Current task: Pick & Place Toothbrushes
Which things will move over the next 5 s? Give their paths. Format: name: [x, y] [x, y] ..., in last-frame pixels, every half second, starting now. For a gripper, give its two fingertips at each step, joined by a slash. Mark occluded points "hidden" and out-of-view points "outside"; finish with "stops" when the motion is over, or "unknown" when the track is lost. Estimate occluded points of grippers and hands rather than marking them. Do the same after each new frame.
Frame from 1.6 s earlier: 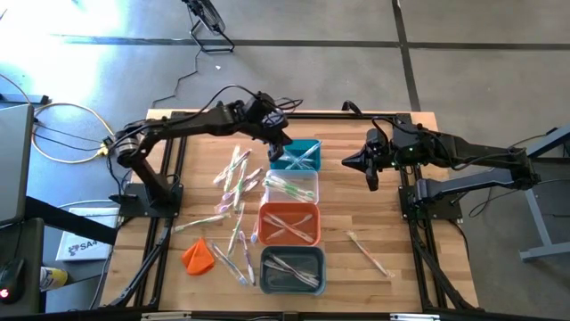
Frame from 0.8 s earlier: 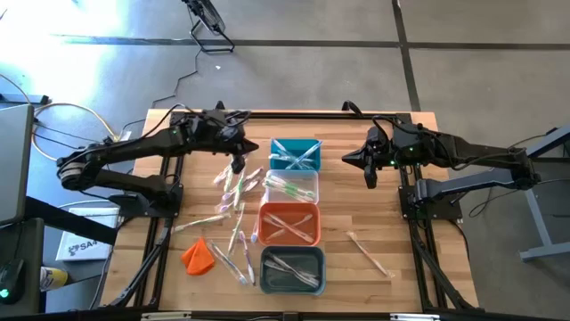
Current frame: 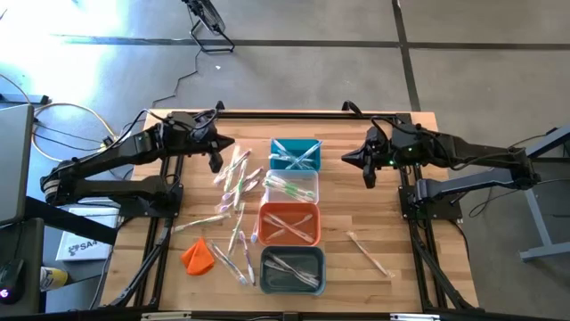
robot's left gripper: [234, 140]/[234, 140] [234, 140]/[234, 140] [234, 140]/[234, 140] [235, 142]/[235, 142] [235, 143]/[235, 143] [235, 143]/[235, 143] [223, 157]/[223, 157] [221, 161]/[221, 161] [222, 160]/[223, 161] [222, 164]/[226, 168] [222, 164]/[226, 168]

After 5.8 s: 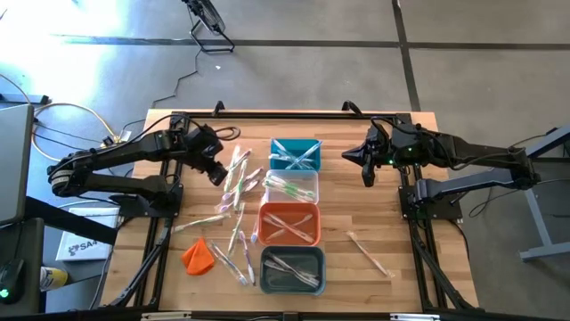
wrapped green toothbrush: [232, 169] [232, 169] [232, 169] [232, 169] [233, 170] [235, 170] [235, 170] [242, 160] [252, 148] [260, 144] [266, 144]
robot's left gripper: [221, 169]/[225, 173] [220, 170]/[225, 173] [224, 174]/[229, 176] [226, 179]/[231, 180] [227, 181]/[232, 182] [227, 182]/[232, 183] [228, 183]/[229, 183] [237, 175]/[238, 176] [248, 162]/[248, 163] [252, 160]/[252, 161] [259, 160]/[259, 161]

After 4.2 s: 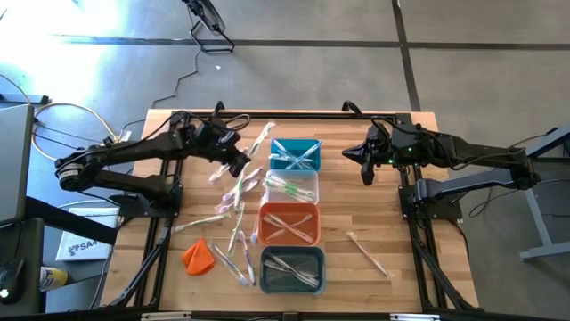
wrapped green toothbrush: [256, 144] [263, 144] [267, 145] [273, 153] [282, 163] [288, 165] [290, 167] [291, 169] [290, 175] [290, 180] [290, 186]
robot's left gripper: [250, 159]/[250, 160] [254, 160]/[254, 161] [260, 161]/[260, 162] [263, 169]/[263, 170] [273, 176]/[273, 177] [277, 180]/[277, 181] [277, 181]/[277, 182] [277, 184]/[277, 185] [279, 187]/[279, 188] [278, 186]/[279, 191] [282, 184]/[283, 189]

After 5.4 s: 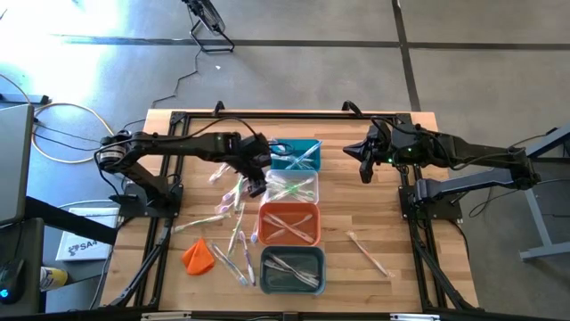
robot's left gripper: [264, 178]/[266, 184] [255, 158]/[255, 161] [225, 145]/[225, 145] [218, 159]/[220, 160] [216, 160]/[222, 163] [216, 163]/[223, 167] [220, 168]/[226, 174] [222, 166]/[228, 171] [223, 169]/[227, 174] stops

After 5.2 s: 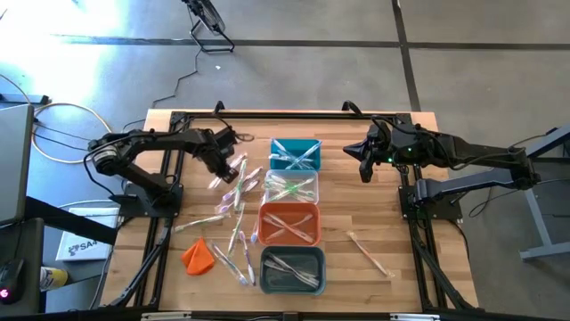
wrapped purple toothbrush: [228, 170] [241, 152] [254, 140] [269, 164] [271, 193] [273, 219] [284, 238] [294, 253] [295, 262] stops
robot's left gripper: [225, 177]/[226, 178] [235, 157]/[236, 158] [254, 143]/[254, 144] [265, 171]/[265, 172] [267, 201]/[267, 203] [268, 226]/[268, 228] [280, 250]/[280, 251] [290, 257]/[291, 258] [291, 273]/[291, 275] [283, 270]/[284, 272] [282, 268]/[283, 271]
robot's right gripper: [343, 149]/[343, 149] [343, 149]/[344, 149] [345, 143]/[345, 143] [345, 148]/[345, 148] [347, 152]/[347, 152] [341, 149]/[341, 149] [337, 152]/[337, 152] [340, 155]/[340, 155] [357, 156]/[357, 156] [366, 157]/[366, 157] [366, 157]/[366, 157]

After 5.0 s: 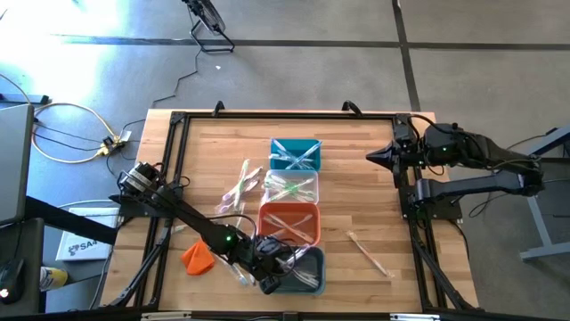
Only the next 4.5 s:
wrapped purple toothbrush: [291, 263] [292, 268] [293, 273] [294, 277] stops
robot's left gripper: [282, 268]/[283, 271] [281, 265]/[284, 274] [282, 267]/[285, 275] [289, 262]/[290, 267] [295, 230]/[295, 231] [281, 208]/[281, 208] [254, 199]/[254, 199] [229, 193]/[229, 193] [222, 188]/[222, 188] [222, 187]/[222, 187]
robot's right gripper: [366, 157]/[366, 157] [366, 157]/[366, 157] [368, 164]/[368, 164] [370, 168]/[370, 168] [377, 172]/[377, 172] [377, 165]/[377, 165] [376, 153]/[376, 153] [367, 152]/[367, 152] [358, 158]/[358, 158] [348, 172]/[348, 172]

